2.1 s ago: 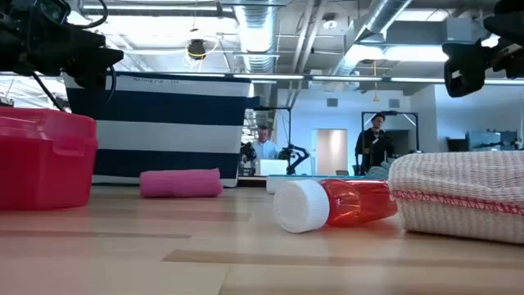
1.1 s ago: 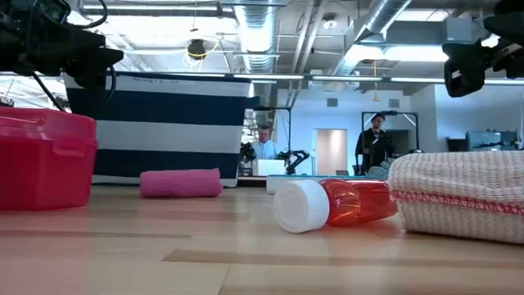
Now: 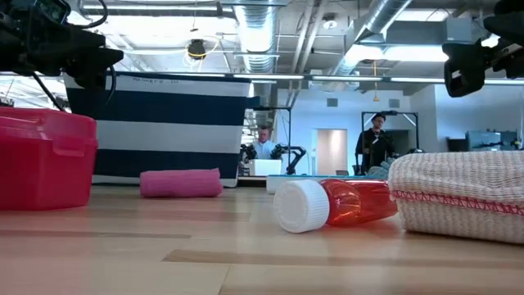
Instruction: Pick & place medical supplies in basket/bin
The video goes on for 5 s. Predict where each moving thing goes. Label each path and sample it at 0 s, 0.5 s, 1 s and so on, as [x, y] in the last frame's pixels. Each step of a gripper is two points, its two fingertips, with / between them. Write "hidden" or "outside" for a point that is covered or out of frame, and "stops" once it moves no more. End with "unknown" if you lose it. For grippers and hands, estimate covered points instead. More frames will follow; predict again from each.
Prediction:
robot's left gripper: [122, 56]/[105, 44] [122, 56]/[105, 44] [122, 56]/[105, 44] [122, 56]/[105, 44] [122, 55]/[105, 43] [132, 47]/[122, 32] [135, 54]/[133, 36] outside outside [182, 1]/outside [109, 28]/[121, 1]
robot's right gripper: [484, 27]/[444, 50] [484, 27]/[444, 50] [484, 27]/[444, 50] [484, 27]/[444, 50] [484, 27]/[444, 50] [484, 27]/[444, 50] [484, 27]/[444, 50] [484, 27]/[444, 50] [484, 27]/[444, 50] [484, 27]/[444, 50] [483, 6]/[444, 25]

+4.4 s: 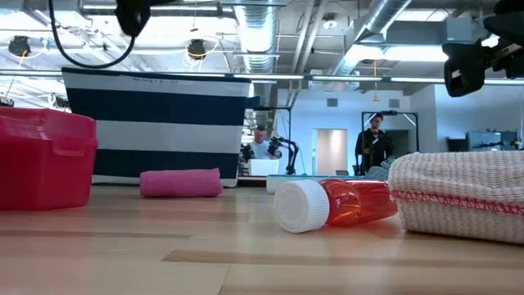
red plastic first aid box: [43, 158] [43, 158] [43, 158] [43, 158] [43, 158] [43, 158] [43, 158] [44, 159] [86, 100] [143, 2] [198, 2]
robot's left gripper: outside [131, 25]/[141, 0] outside outside outside outside outside outside [90, 69]/[91, 65] outside outside
robot's right gripper: [484, 27]/[444, 50] [483, 18]/[444, 36] [462, 3]/[434, 18] [449, 8]/[425, 25] [448, 30]/[423, 49] stops

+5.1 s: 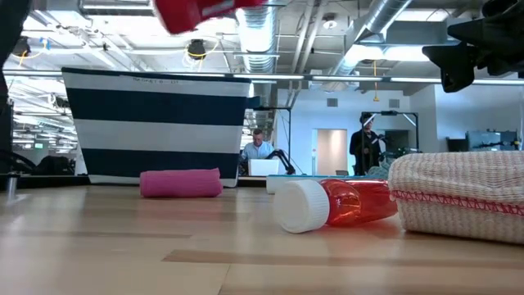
red plastic first aid box: [209, 2] [192, 64] [184, 108] [186, 116] [188, 106] [189, 93] [177, 102] hidden hidden hidden hidden
navy and white striped basket: [159, 127] [158, 128] [157, 122] [157, 117] [156, 113] [154, 108] [161, 125] [165, 128] [166, 124] [167, 121] [171, 116]
robot's left gripper: [225, 2]/[226, 3] [198, 76]/[199, 77] [195, 125]/[195, 126] [194, 126]/[193, 128] [197, 121]/[197, 122] [194, 99]/[194, 100] [185, 112]/[185, 113] [184, 119]/[183, 120] [191, 129]/[191, 129] [183, 143]/[183, 142] [180, 140]/[180, 140]
robot's right gripper: [447, 31]/[423, 50] [448, 34]/[423, 54] [448, 34]/[424, 56] [448, 37]/[423, 58] [447, 37]/[423, 58] [448, 36]/[424, 58] [448, 36]/[424, 58] [447, 41]/[424, 62] stops

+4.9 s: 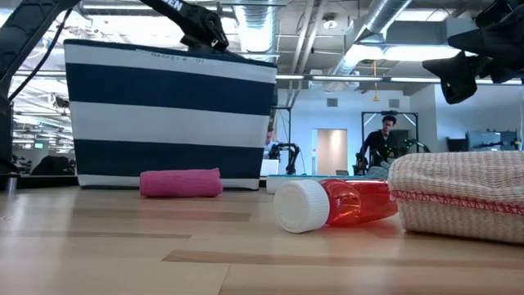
pink bandage roll: [181, 184] [181, 184] [181, 184] [181, 184] [181, 184] [181, 184] [183, 184] [193, 184] [202, 185] [233, 190] [264, 194]
orange medicine bottle with white cap: [337, 204] [337, 204] [337, 204] [337, 204] [337, 204] [337, 204] [337, 204] [337, 204] [337, 204] [344, 206] [352, 208]
robot's left gripper: [178, 139]/[177, 139] [177, 138]/[177, 138] [198, 96]/[199, 96] [230, 44]/[234, 42] [236, 15]/[239, 9] [183, 124]/[185, 129] [181, 165]/[184, 171] [185, 186]/[188, 192] [221, 154]/[221, 154] [268, 62]/[268, 62] [281, 157]/[281, 157]
robot's right gripper: [448, 42]/[424, 63] [448, 42]/[424, 63] [448, 42]/[424, 63] [448, 40]/[424, 62] [447, 36]/[423, 58] [447, 36]/[423, 58] [447, 30]/[423, 53] [447, 32]/[423, 55] [447, 30]/[423, 53] stops

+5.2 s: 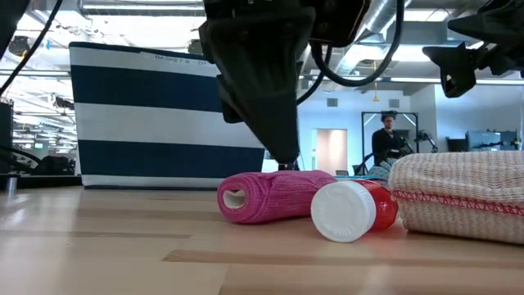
pink bandage roll: [277, 196] [279, 193] [282, 195] [282, 195] [282, 196] [283, 195] [286, 194] [289, 193] [279, 191] [279, 194] [297, 192]
robot's left gripper: [290, 165]/[290, 165] [256, 174]/[256, 174] [282, 169]/[282, 169] [291, 169]/[294, 166] [285, 181]/[298, 176] [279, 200]/[294, 197] [279, 199]/[282, 199] [235, 106]/[235, 107] [263, 99]/[266, 96] [275, 167]/[293, 158] [291, 208]/[312, 196]

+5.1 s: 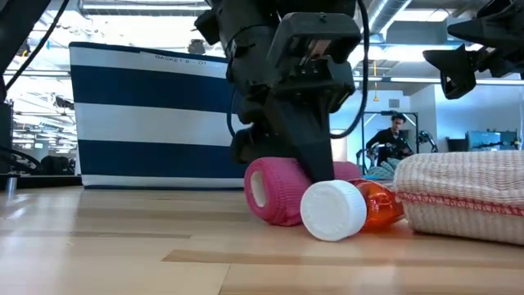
pink bandage roll: [301, 191] [292, 157] [270, 112] [230, 51] [215, 43] hidden hidden hidden hidden hidden hidden
robot's left gripper: [305, 209]/[328, 194] [289, 223]/[300, 219] [256, 72]/[259, 70] [220, 18]/[225, 18] [211, 80]/[215, 81] [213, 120]/[219, 126] [225, 104]/[232, 111] [222, 44]/[231, 45] outside outside [137, 12]/[128, 9]
robot's right gripper: [447, 31]/[423, 54] [447, 33]/[423, 56] [447, 37]/[423, 59] [447, 37]/[424, 60] [447, 36]/[424, 59] [448, 45]/[424, 68] [449, 45]/[425, 70] [449, 45]/[425, 69] [448, 38]/[424, 63] stops

